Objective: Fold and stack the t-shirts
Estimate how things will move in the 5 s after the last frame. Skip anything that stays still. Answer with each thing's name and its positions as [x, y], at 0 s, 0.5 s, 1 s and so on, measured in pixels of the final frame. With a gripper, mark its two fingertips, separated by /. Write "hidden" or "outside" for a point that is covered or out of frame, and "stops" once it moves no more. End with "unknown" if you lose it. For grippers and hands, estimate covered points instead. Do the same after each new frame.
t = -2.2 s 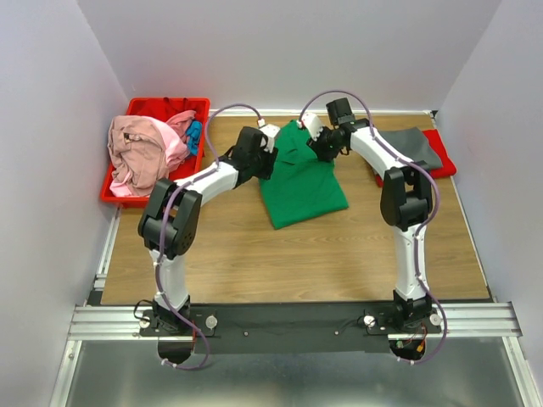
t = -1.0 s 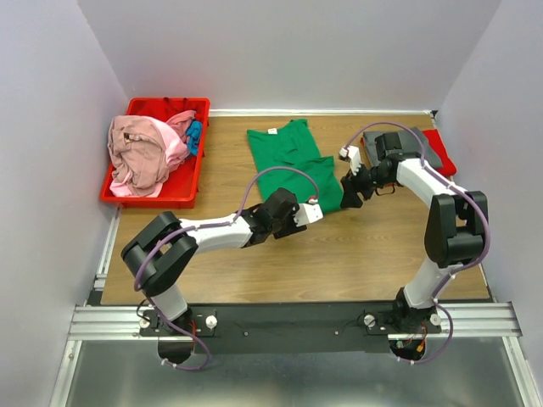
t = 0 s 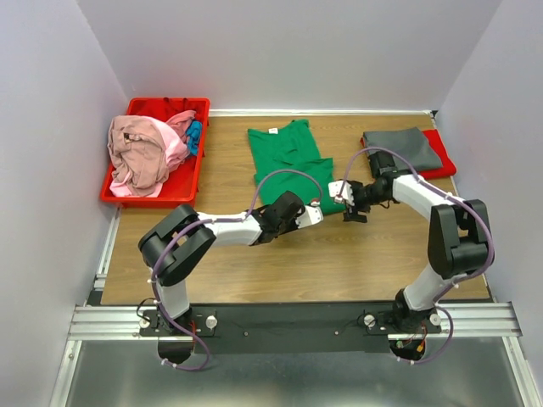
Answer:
green t-shirt: [297, 172] [291, 173] [301, 198] [311, 216] [307, 196] [300, 172] [300, 168] [308, 186] [315, 206] [310, 190] [304, 175]
robot's left gripper: [281, 220]/[281, 220] [280, 224]/[280, 224] [295, 251]/[295, 251] [305, 266]/[305, 266] [289, 203]/[289, 203] [275, 161]/[275, 161] [276, 165]/[276, 165] [292, 224]/[292, 224] [302, 253]/[302, 253] [291, 181]/[291, 181] [277, 157]/[277, 157]
robot's right gripper: [343, 220]/[340, 199] [332, 210]/[331, 201] [347, 232]/[347, 232] [356, 244]/[356, 244] [341, 198]/[341, 198] [324, 153]/[324, 153] [329, 167]/[329, 167] [342, 221]/[342, 221] [358, 243]/[358, 243] [346, 181]/[346, 181] [328, 156]/[328, 156]

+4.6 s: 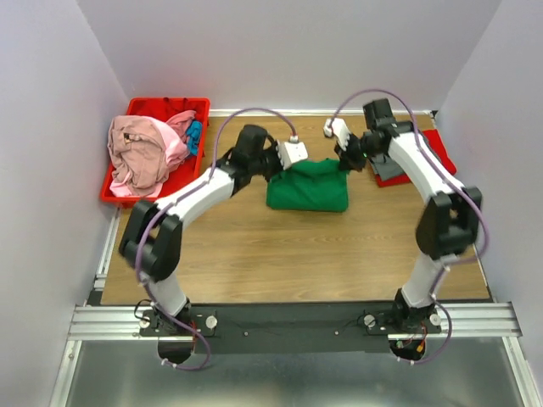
green t-shirt: [308, 185] [304, 174] [304, 171] [307, 170] [312, 170] [312, 169] [313, 169] [315, 168] [315, 169] [313, 170] [311, 171]
robot's left gripper: [287, 164]/[287, 164] [279, 153]/[279, 153] [282, 147]/[282, 147] [287, 143]/[287, 143] [276, 123]/[289, 137] [251, 121]/[272, 133] [269, 152]/[284, 163] [276, 161]/[290, 170] [274, 168]/[288, 176] [273, 174]/[287, 181] [274, 177]/[288, 184]
robot's right gripper: [340, 168]/[340, 168] [329, 155]/[329, 155] [335, 156]/[335, 156] [341, 158]/[341, 158] [349, 156]/[357, 152] [345, 160]/[347, 160] [344, 169]/[345, 169] [350, 160]/[354, 159] [341, 158]/[361, 158] [334, 164]/[353, 168] [331, 162]/[338, 164]

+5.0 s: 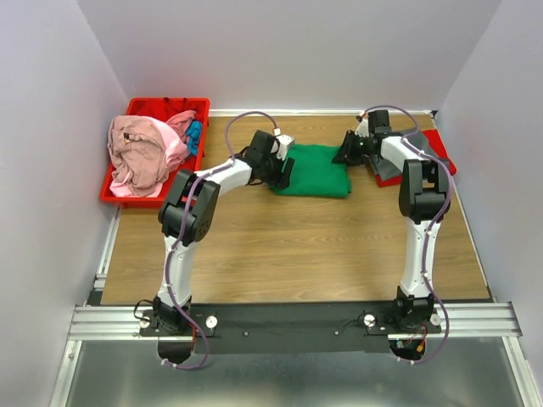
green t-shirt: [311, 171] [310, 174] [342, 165] [364, 155] [380, 148] [394, 141] [402, 141] [403, 143] stops
robot's left gripper: [274, 177]/[288, 184] [252, 158]/[271, 165] [209, 174]/[233, 183] [203, 169]/[228, 177] stops
robot's right gripper: [332, 162]/[337, 164] [335, 164]/[335, 164] [356, 147]/[356, 147] [378, 136]/[378, 136] [389, 130]/[389, 130] [403, 122]/[403, 122] [417, 118]/[417, 118] [418, 123]/[418, 123] [415, 122]/[415, 122] [420, 118]/[420, 118] [422, 119]/[422, 119]

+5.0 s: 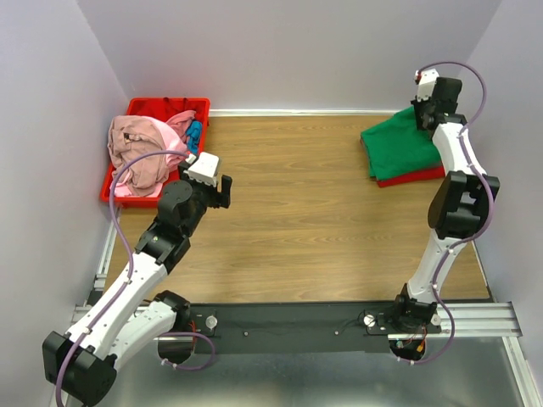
robot's right gripper: [422, 120]/[422, 120] [421, 128]/[421, 128] [422, 137]/[422, 137] [418, 132]/[444, 126] [418, 118]/[425, 117] [420, 134]/[422, 134] [431, 140]/[437, 141] [429, 135]/[438, 135] [416, 159]/[420, 158] [418, 159]/[426, 157] [415, 152]/[420, 150]

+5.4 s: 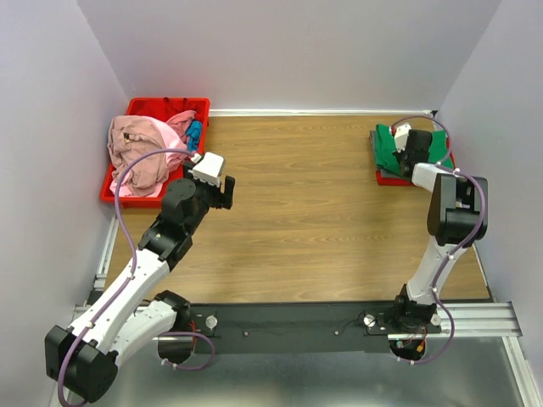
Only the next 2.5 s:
robot's left gripper: [209, 171]/[233, 180] [209, 171]/[233, 180] [209, 171]/[233, 180] [198, 166]/[228, 175] [151, 143]/[185, 142] [155, 157]/[189, 158]
robot's right gripper: [413, 168]/[416, 167] [418, 156]/[422, 155] [400, 166]/[402, 164] [387, 145]/[408, 136] [390, 145]/[422, 145] [398, 155]/[429, 162]

